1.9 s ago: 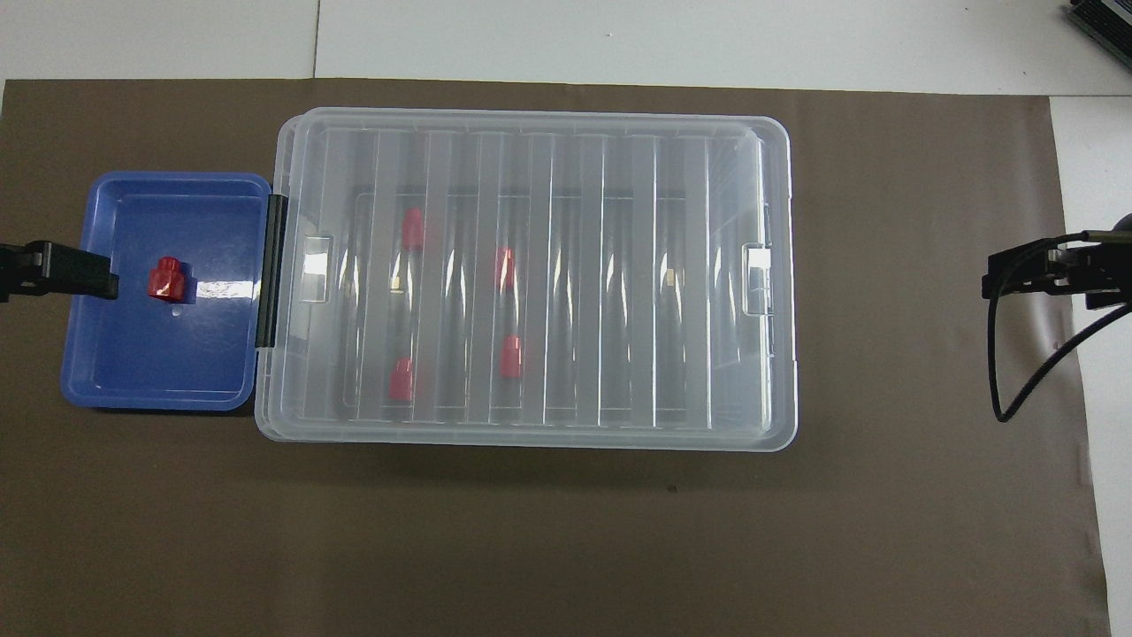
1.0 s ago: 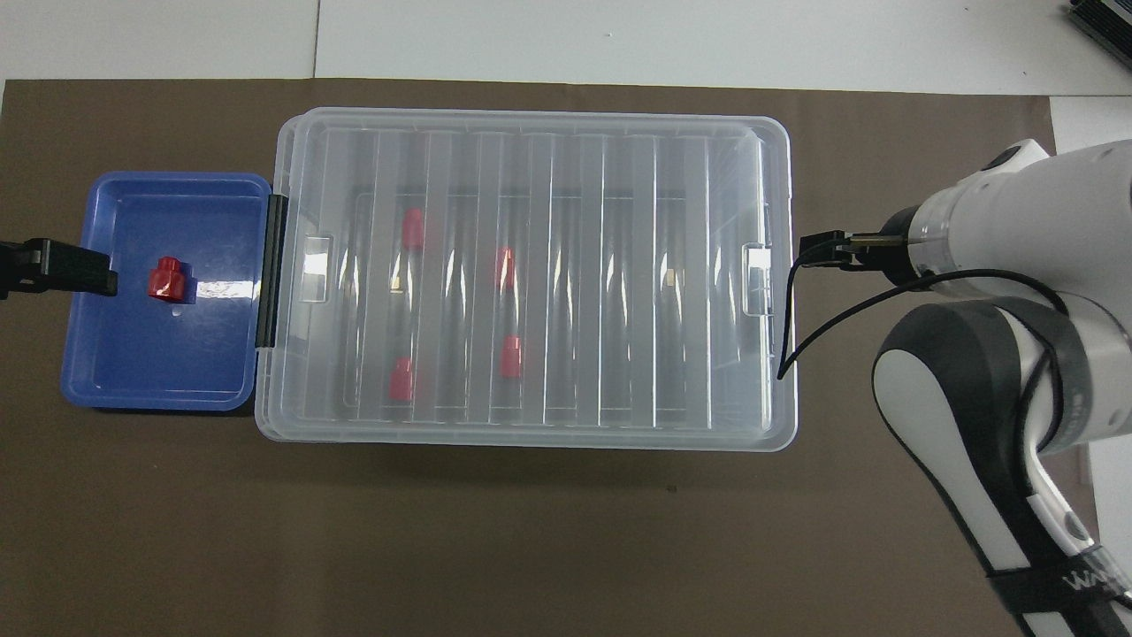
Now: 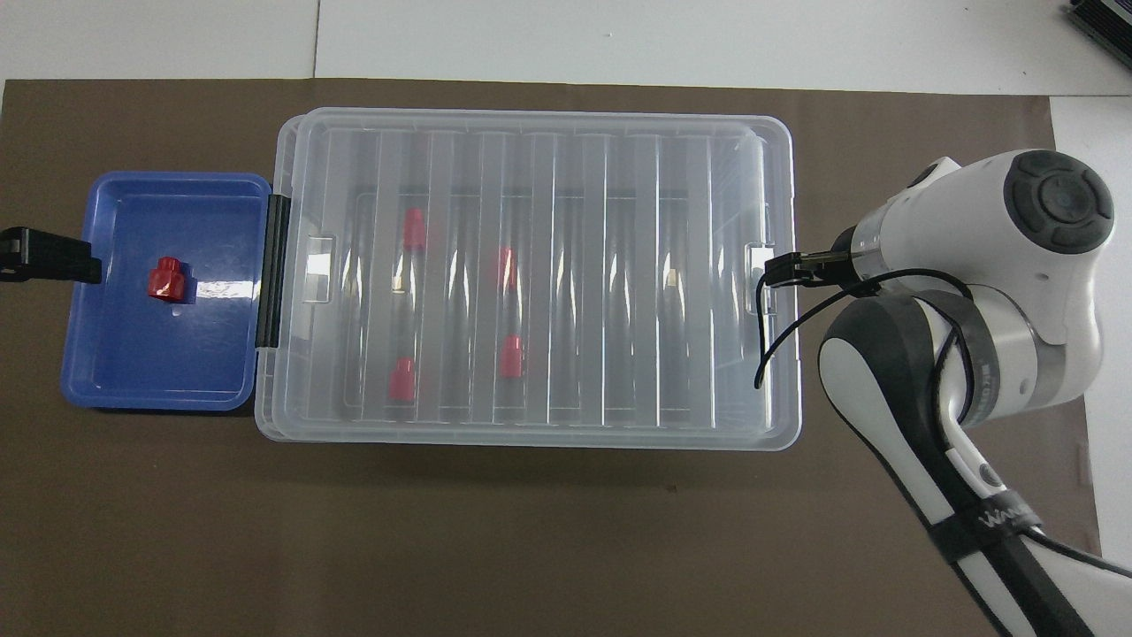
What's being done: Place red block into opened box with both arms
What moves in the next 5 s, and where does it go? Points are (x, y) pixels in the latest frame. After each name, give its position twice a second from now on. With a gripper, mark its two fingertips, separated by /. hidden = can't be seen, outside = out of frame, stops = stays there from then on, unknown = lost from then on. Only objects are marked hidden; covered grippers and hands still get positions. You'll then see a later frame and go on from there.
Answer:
clear plastic lid: (536, 278) (594, 276) (638, 276) (667, 276) (677, 278) stops
red block: (166, 280) (166, 280) (166, 280) (166, 280) (166, 280) (166, 280) (166, 280) (145, 259) (171, 234) (253, 225) (320, 240)
robot's left gripper: (86, 268)/outside (58, 251)/outside (114, 246)/(31, 240) (135, 243)/(60, 239) (168, 260)/(101, 258) (183, 269)/(118, 268) (181, 274)/(149, 273) (165, 260)/(141, 259) (139, 217)/(109, 219) (293, 213)/(264, 220) (340, 230)/(313, 235)
robot's right gripper: (852, 276)/(781, 276) (906, 270)/(831, 271) (947, 275)/(871, 273) (981, 281)/(903, 277) (993, 284)/(914, 279) (1016, 282)/(932, 276) (1079, 292)/(984, 280) (1106, 314)/(1006, 299) stops

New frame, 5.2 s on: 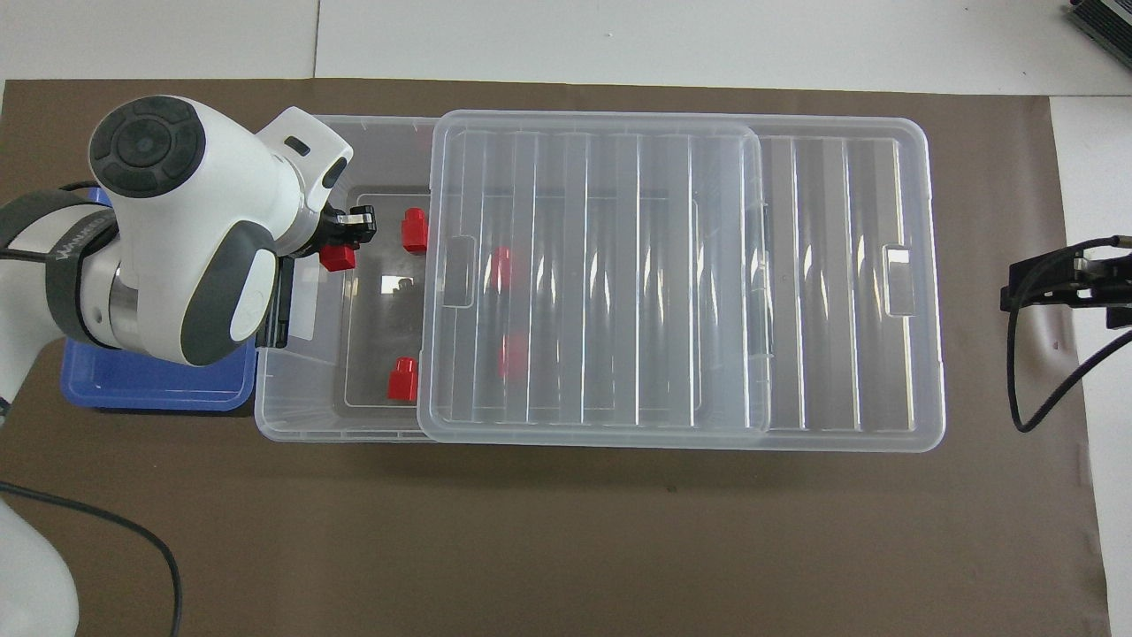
red block: (336, 251) (371, 278) (384, 287) (393, 293) stops
robot's left gripper: (350, 237)/(323, 242) (381, 268)/(357, 271) (395, 276)/(372, 279) (401, 282)/(378, 285) (410, 281)/(365, 286) (410, 272)/(355, 283) (386, 256)/(318, 271) (366, 248)/(290, 267) (170, 254)/(65, 265) (47, 295)/outside (81, 310)/outside
robot's right gripper: (1108, 317)/(1009, 300) (1108, 317)/(1009, 300) (1114, 318)/(1015, 300) (1114, 318)/(1015, 300) (1114, 318)/(1015, 301) (1113, 319)/(1014, 301) (1113, 319)/(1014, 301) (1114, 313)/(1015, 298) (1122, 289)/(1037, 283) (1015, 265)/(1003, 265) (952, 251)/(951, 251)

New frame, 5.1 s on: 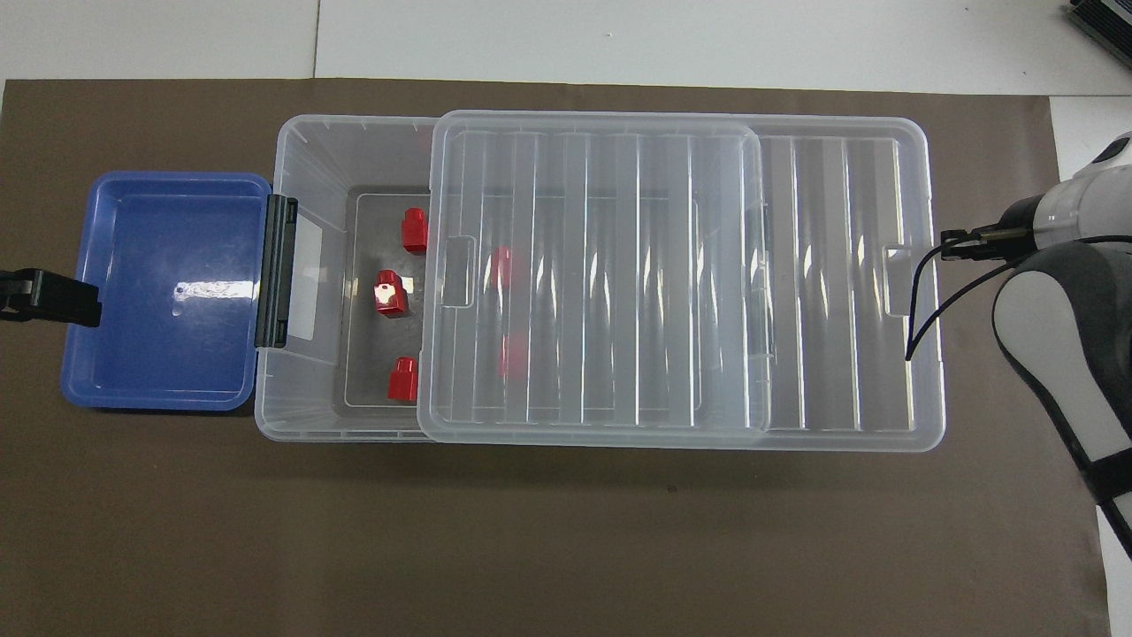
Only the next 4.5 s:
clear plastic lid: (681, 280) (653, 280) (615, 278) (573, 278) (554, 278) (546, 278) (535, 280) stops
robot's right gripper: (947, 250)/(947, 250) (904, 249)/(904, 250) (867, 248)/(866, 248) (825, 248)/(824, 248) (807, 249)/(806, 249) (803, 250)/(802, 250) (793, 252)/(792, 252) (792, 253)/(792, 253) (896, 258)/(860, 257) (1063, 297)/(969, 286)

